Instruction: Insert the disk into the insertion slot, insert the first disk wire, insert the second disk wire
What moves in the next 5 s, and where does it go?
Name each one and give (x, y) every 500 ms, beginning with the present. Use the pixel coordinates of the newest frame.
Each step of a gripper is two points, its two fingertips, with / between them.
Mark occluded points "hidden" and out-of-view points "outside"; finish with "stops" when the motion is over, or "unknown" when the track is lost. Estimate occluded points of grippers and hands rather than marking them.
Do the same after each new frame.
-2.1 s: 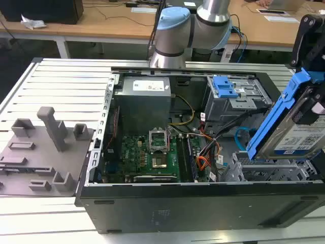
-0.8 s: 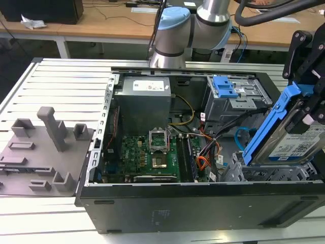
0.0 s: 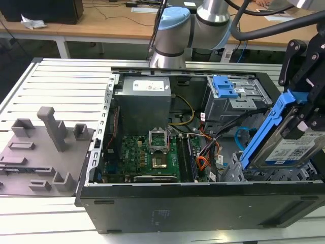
hard disk in blue caddy: (288, 135) (287, 137) (286, 138) (285, 140) (284, 140) (284, 140) (284, 141) (283, 141) (283, 137) (283, 133) (282, 128)
gripper: (282, 117)/(291, 131) (281, 119)/(290, 132) (280, 120)/(289, 134) (279, 122)/(288, 135) (278, 123)/(286, 137) (277, 125)/(285, 138) (277, 125)/(285, 138) (278, 123)/(286, 137) (278, 120)/(287, 134) (276, 116)/(284, 129) (276, 112)/(284, 124)

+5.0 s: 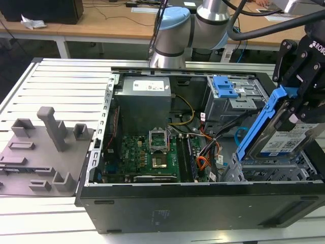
hard disk in blue caddy: (282, 128) (281, 130) (280, 132) (279, 135) (278, 137) (277, 139) (275, 141) (274, 143) (271, 148) (261, 167) (261, 169)
gripper: (276, 112)/(284, 124) (279, 111)/(287, 123) (277, 113)/(285, 125) (275, 116)/(283, 128) (272, 120)/(279, 133) (270, 122)/(277, 134) (268, 126)/(275, 138) (267, 128)/(273, 140) (267, 128)/(273, 140) (266, 126)/(275, 142) (267, 130)/(272, 139)

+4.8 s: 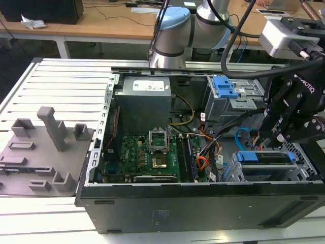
gripper: (266, 126)/(275, 142) (268, 131)/(271, 137) (270, 134)/(270, 134) (272, 134)/(272, 134) (276, 134)/(276, 134) (274, 138)/(274, 138) (273, 141)/(273, 141) (274, 142)/(274, 143) stops

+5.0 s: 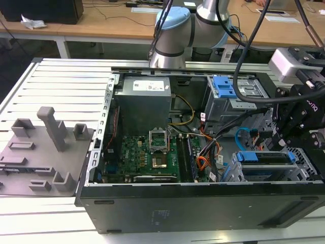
gripper: (275, 143)/(276, 144) (275, 143)/(276, 144) (273, 138)/(279, 149) (273, 137)/(280, 148) (274, 136)/(280, 148) (273, 136)/(280, 147) (269, 129)/(275, 140) (266, 124)/(272, 134) (265, 121)/(270, 131) (266, 122)/(271, 132) (265, 124)/(271, 134)

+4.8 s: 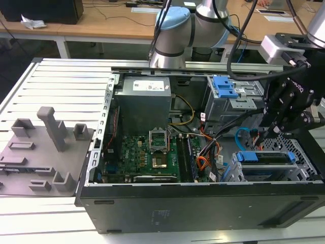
red and orange power wire with black connector: (259, 138) (259, 138) (259, 139) (258, 140) (258, 140) (259, 141) (261, 143) (263, 145) (264, 146) stops
gripper: (265, 123)/(271, 133) (264, 125)/(270, 135) (264, 126)/(270, 136) (265, 129)/(268, 133) (266, 130)/(267, 132) (267, 131)/(268, 134) (269, 136)/(271, 139) (272, 139)/(273, 142) (273, 142)/(275, 145) (274, 145)/(276, 147) (275, 145)/(277, 148)

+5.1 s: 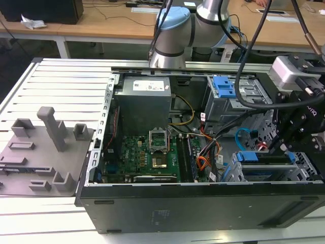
gripper: (275, 145)/(277, 148) (277, 145)/(279, 148) (277, 144)/(279, 147) (277, 144)/(279, 147) (277, 145)/(278, 148) (277, 146)/(278, 149) (276, 147)/(278, 150) (276, 144)/(280, 150) (284, 135)/(287, 141) (287, 131)/(291, 137) (287, 131)/(291, 137)

